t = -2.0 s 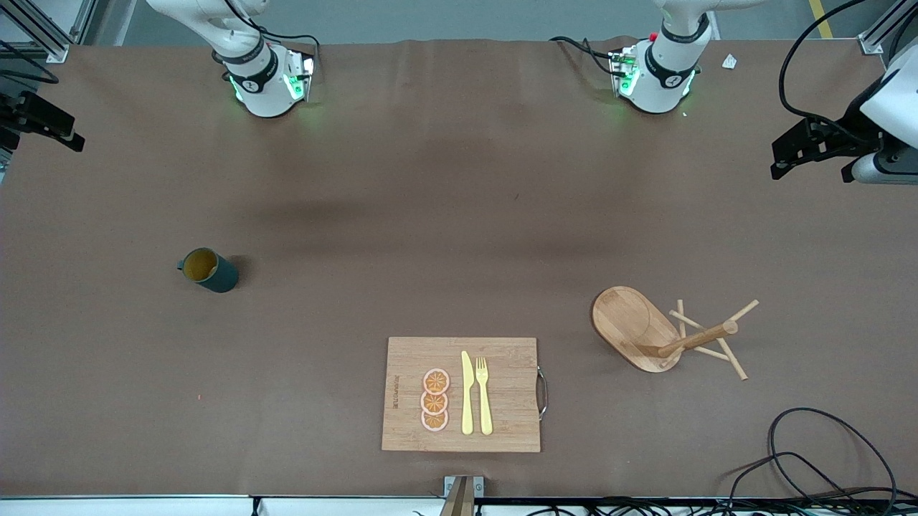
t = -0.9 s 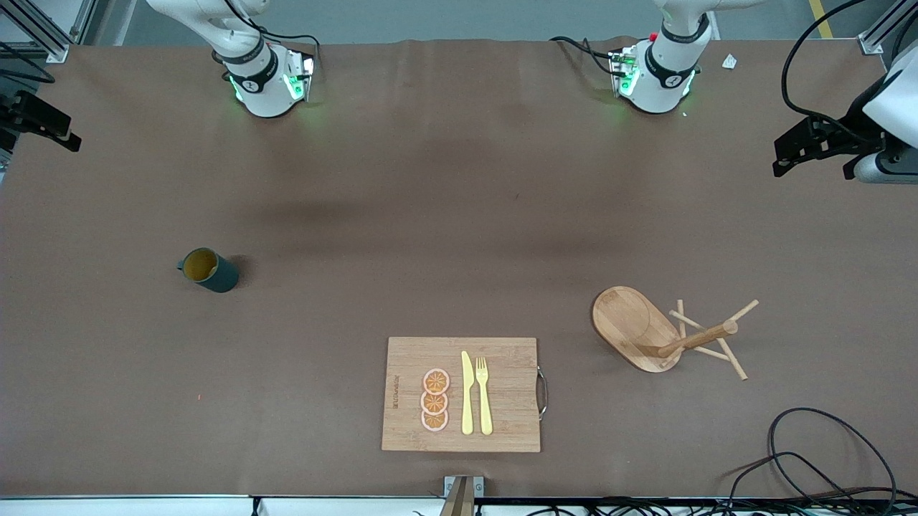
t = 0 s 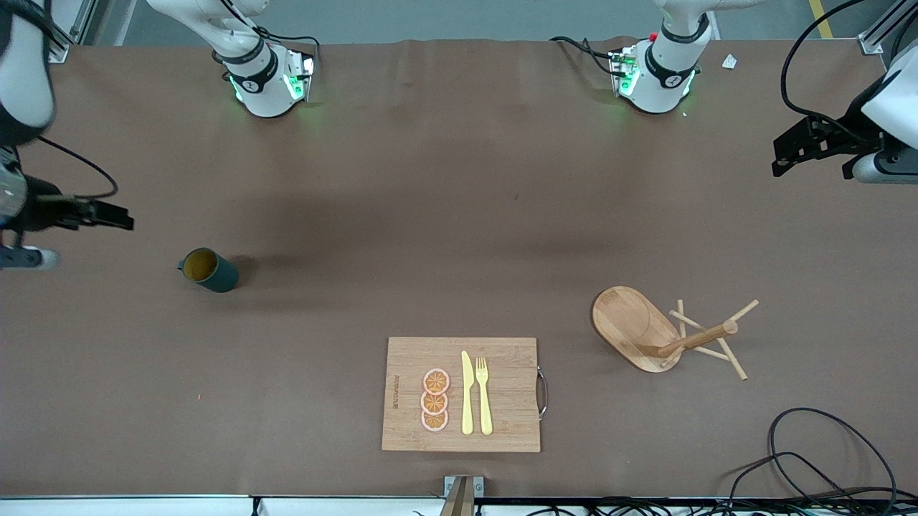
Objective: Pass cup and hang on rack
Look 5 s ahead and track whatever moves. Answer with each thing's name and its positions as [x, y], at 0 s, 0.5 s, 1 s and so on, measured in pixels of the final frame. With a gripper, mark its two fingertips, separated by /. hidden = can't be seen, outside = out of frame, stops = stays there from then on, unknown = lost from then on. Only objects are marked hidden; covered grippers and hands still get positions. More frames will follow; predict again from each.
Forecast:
dark teal mug: [209, 269] [209, 269] [213, 269] [221, 268] [229, 267] [311, 254] [397, 240] [444, 249] [459, 248] stops
robot's left gripper: [777, 172]/[842, 174] [777, 171]/[842, 174] [776, 168]/[841, 170] [780, 159]/[845, 160] [786, 155]/[852, 156] [786, 155]/[852, 156] [786, 155]/[853, 156] [789, 158]/[855, 158] [787, 165]/[853, 166] [781, 165]/[847, 167] [741, 166]/[806, 166]
robot's right gripper: [78, 223]/[129, 223] [130, 262]/[172, 249] [161, 277]/[198, 263] [187, 280]/[201, 273] [205, 275]/[206, 275] [290, 257]/[292, 257] [381, 239]/[383, 239] [428, 251]/[430, 251] [442, 250]/[444, 250] [437, 248]/[459, 247] [395, 251]/[437, 246]

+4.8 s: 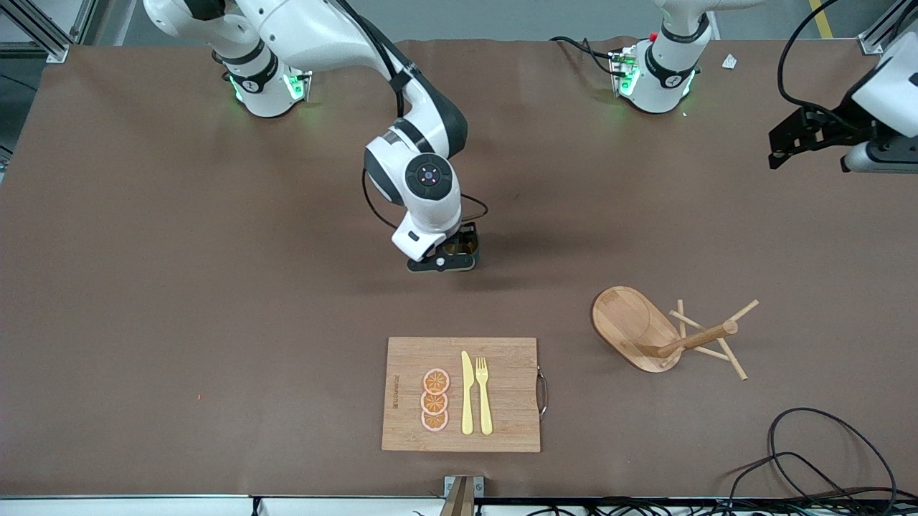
robot's left gripper: [773, 164]/[839, 167] [676, 173]/[738, 168] [564, 183]/[618, 170] [472, 195]/[514, 176] [441, 215]/[473, 191] [432, 234]/[458, 211] [436, 240]/[457, 221] [442, 239]/[457, 226] [445, 236]/[454, 228] [446, 236]/[452, 231] [442, 243]/[448, 238]
robot's right gripper: [423, 247]/[461, 245] [325, 258]/[370, 257] [173, 276]/[220, 275] [95, 248]/[148, 249] [65, 247]/[119, 249] [65, 246]/[121, 246] [79, 238]/[131, 238] [62, 222]/[117, 221] [52, 198]/[108, 200] [43, 166]/[99, 168] [40, 156]/[97, 158]

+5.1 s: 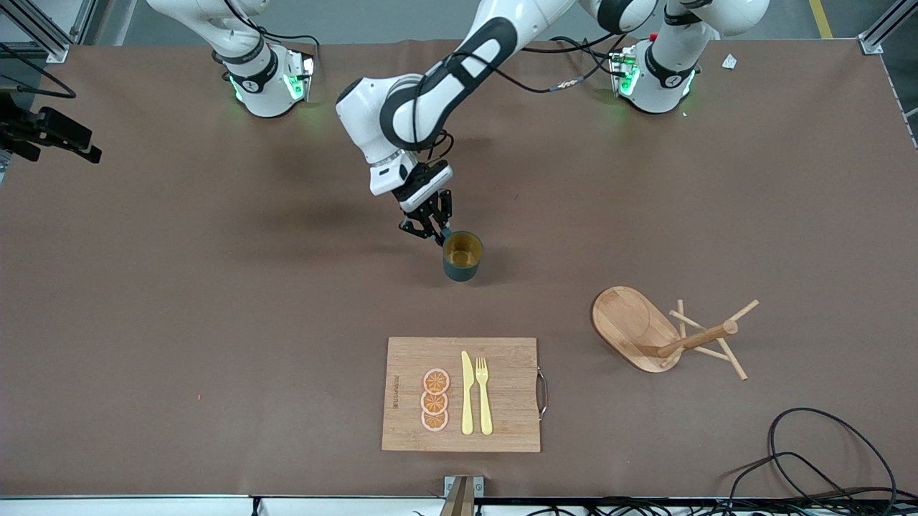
dark teal mug: [462, 255] [491, 266] [520, 276] [580, 293] [617, 298] [640, 295] [658, 300] [673, 308] [675, 313] stops
robot's left gripper: [443, 245]/[449, 239] [454, 247]/[459, 240] [493, 258]/[497, 248] [567, 286]/[569, 274] [639, 280]/[641, 269] [655, 278]/[658, 268] [674, 289]/[676, 279] [683, 296]/[685, 286] [687, 303]/[688, 293] stops
robot's right gripper: [39, 155]/[96, 157] [27, 145]/[86, 147] [28, 141]/[88, 142] [22, 137]/[83, 138] stops

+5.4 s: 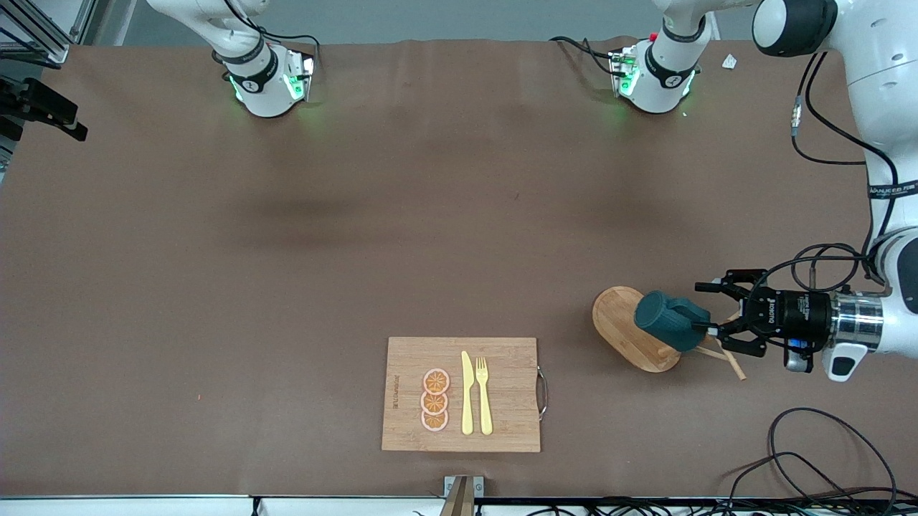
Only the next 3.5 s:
robot's left gripper: [694, 324]/[696, 289] [728, 295]/[734, 248] [684, 251]/[719, 219] [711, 258]/[767, 241] [749, 230]/[812, 224] [759, 181]/[820, 175] [759, 160]/[821, 156] [765, 148]/[828, 146]

